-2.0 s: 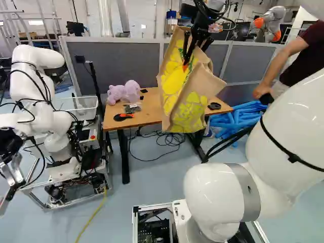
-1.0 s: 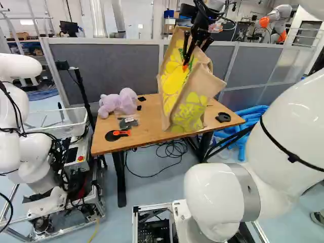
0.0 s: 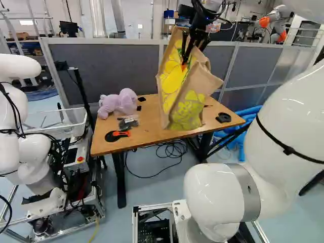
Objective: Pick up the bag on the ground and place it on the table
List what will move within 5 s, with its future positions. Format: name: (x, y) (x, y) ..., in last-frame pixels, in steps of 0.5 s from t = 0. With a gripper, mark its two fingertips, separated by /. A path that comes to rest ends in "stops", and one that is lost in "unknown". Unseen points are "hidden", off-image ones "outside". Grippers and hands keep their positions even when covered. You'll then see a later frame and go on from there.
burlap tote bag with yellow print: (185, 83) (181, 87) (177, 91) (173, 94) (169, 99) (167, 102) stops
robot's right gripper: (183, 71)/(185, 71) (179, 76)/(182, 76) (176, 80)/(178, 80) (173, 84)/(175, 84) (169, 89)/(170, 89) (167, 93)/(168, 93) (164, 92)/(171, 93) (158, 86)/(178, 89) (158, 80)/(179, 84) (159, 74)/(180, 78) (159, 69)/(180, 73)

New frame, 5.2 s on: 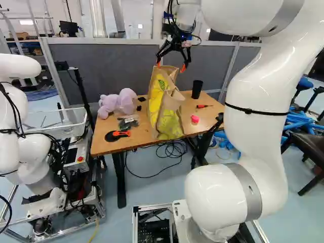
burlap tote bag with yellow print: (166, 104) (165, 101) (164, 99) (163, 95) (162, 92) (162, 88) (161, 85) (161, 83) stops

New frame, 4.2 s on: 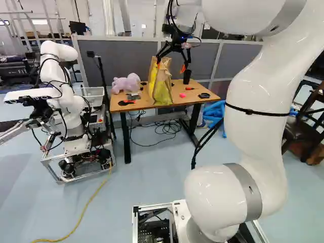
robot's right gripper: (159, 70)/(180, 73) (159, 72)/(180, 75) (160, 76)/(181, 79) (162, 81)/(182, 83) (163, 87)/(183, 88) (165, 93)/(185, 94) (166, 99)/(186, 99) (167, 103)/(188, 103) (167, 106)/(189, 106) stops

